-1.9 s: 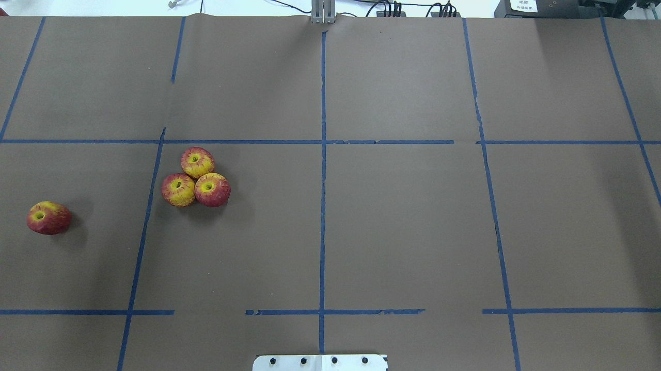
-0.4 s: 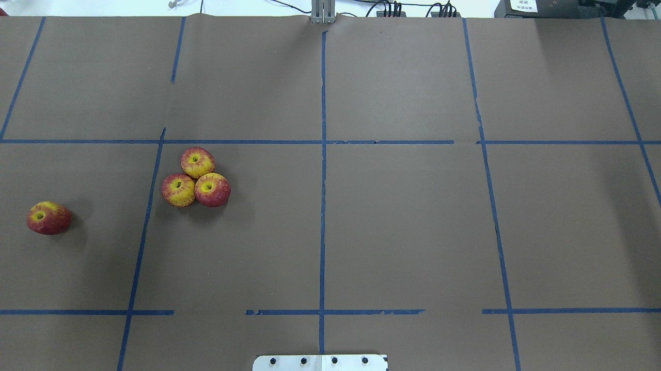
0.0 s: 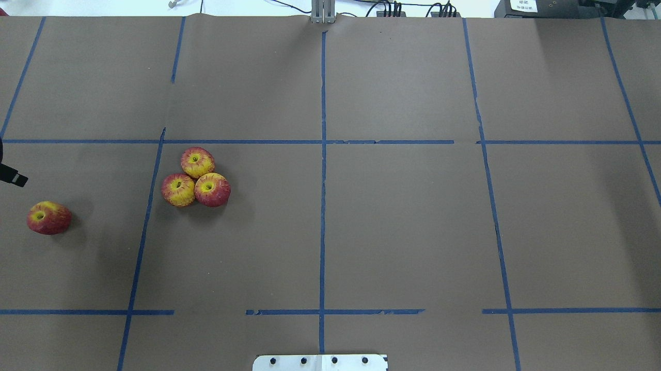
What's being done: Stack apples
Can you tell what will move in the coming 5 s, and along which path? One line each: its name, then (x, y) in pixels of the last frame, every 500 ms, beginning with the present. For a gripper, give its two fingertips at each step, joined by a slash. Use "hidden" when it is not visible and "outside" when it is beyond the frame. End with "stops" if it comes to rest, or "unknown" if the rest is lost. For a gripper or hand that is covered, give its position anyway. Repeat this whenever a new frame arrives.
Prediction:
red and yellow apple: (49, 217) (49, 217) (49, 217) (49, 220) (49, 222) (53, 222) (94, 201) (135, 181) (172, 167) (181, 173) (184, 174)
robot's left gripper: outside/(23, 182) (20, 204)/(53, 211) (18, 216)/(53, 219) (24, 216)/(59, 218) (35, 211)/(69, 214) (47, 218)/(73, 221) (62, 205)/(89, 208) (127, 164)/(157, 166) (164, 165)/(193, 166) (173, 171)/(203, 172) (175, 172)/(204, 174)

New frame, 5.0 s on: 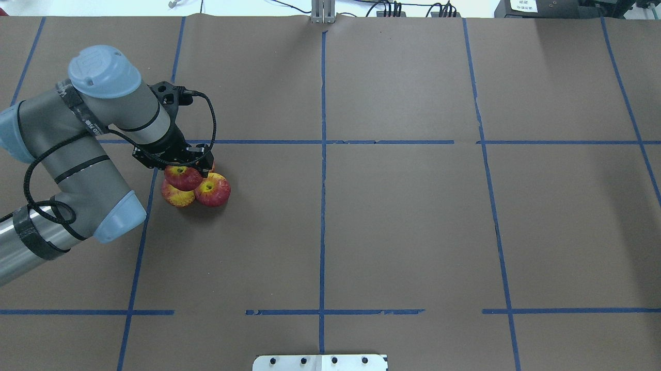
robot's left gripper: (175, 172)/(204, 174) (177, 171)/(206, 173) (178, 170)/(207, 171) (173, 165)/(211, 167) (157, 149)/(197, 150) (106, 128)/(150, 131) outside/(18, 138) outside outside outside outside

